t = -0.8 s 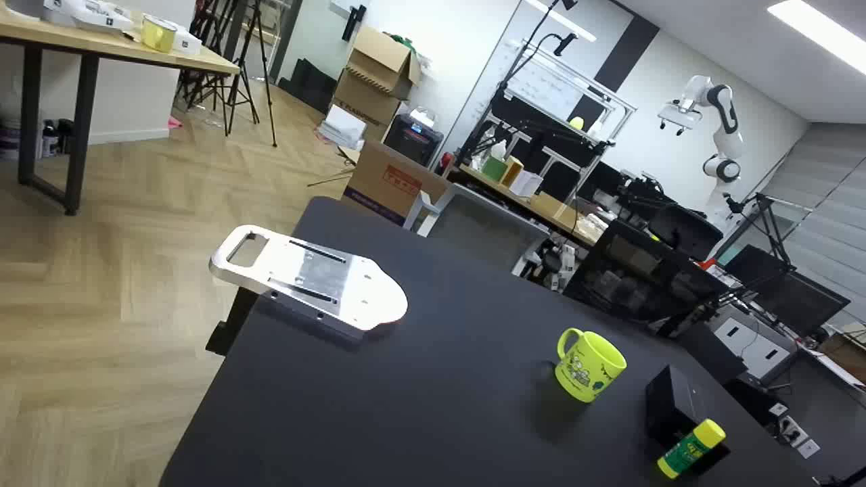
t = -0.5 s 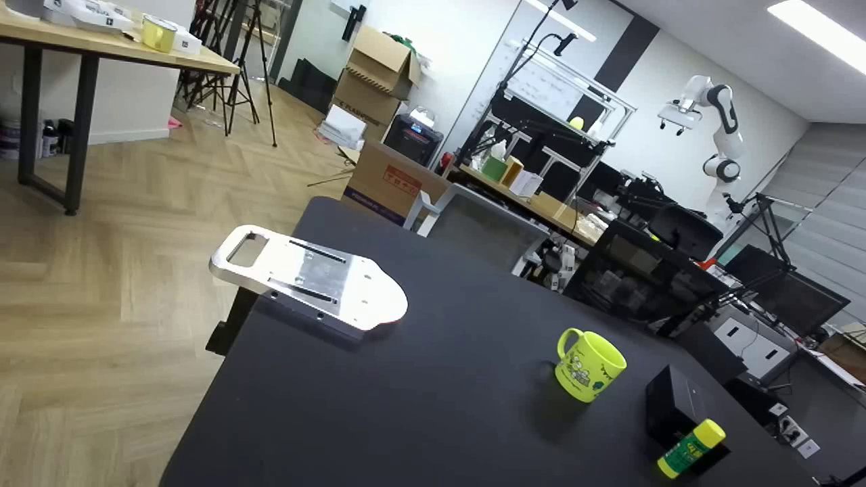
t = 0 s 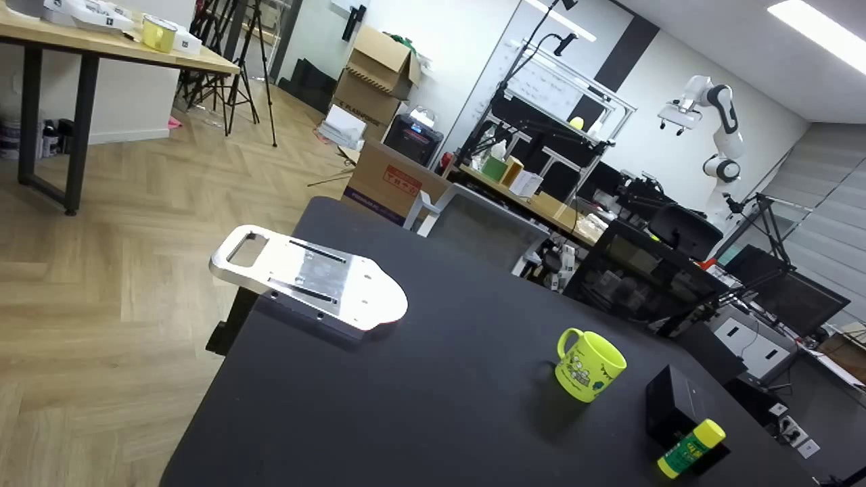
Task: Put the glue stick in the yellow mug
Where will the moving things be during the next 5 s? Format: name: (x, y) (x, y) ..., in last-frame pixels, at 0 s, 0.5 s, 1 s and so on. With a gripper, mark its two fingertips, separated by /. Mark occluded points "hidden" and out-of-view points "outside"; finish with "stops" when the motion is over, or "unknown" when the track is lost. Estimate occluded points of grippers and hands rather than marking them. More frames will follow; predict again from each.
green and yellow glue stick: (691, 449) (691, 449) (691, 449) (691, 449) (691, 449) (693, 440) (695, 379) (662, 322) (641, 340) (620, 359) (606, 377)
gripper: outside outside/(822, 374) (777, 417)/(726, 385) (739, 441)/(691, 410) (715, 453)/(683, 432) (710, 442)/(693, 431) (715, 377)/(699, 365) (674, 322)/(660, 310) (649, 340)/(636, 329) (634, 360)/(621, 349) (635, 375)/(611, 356)

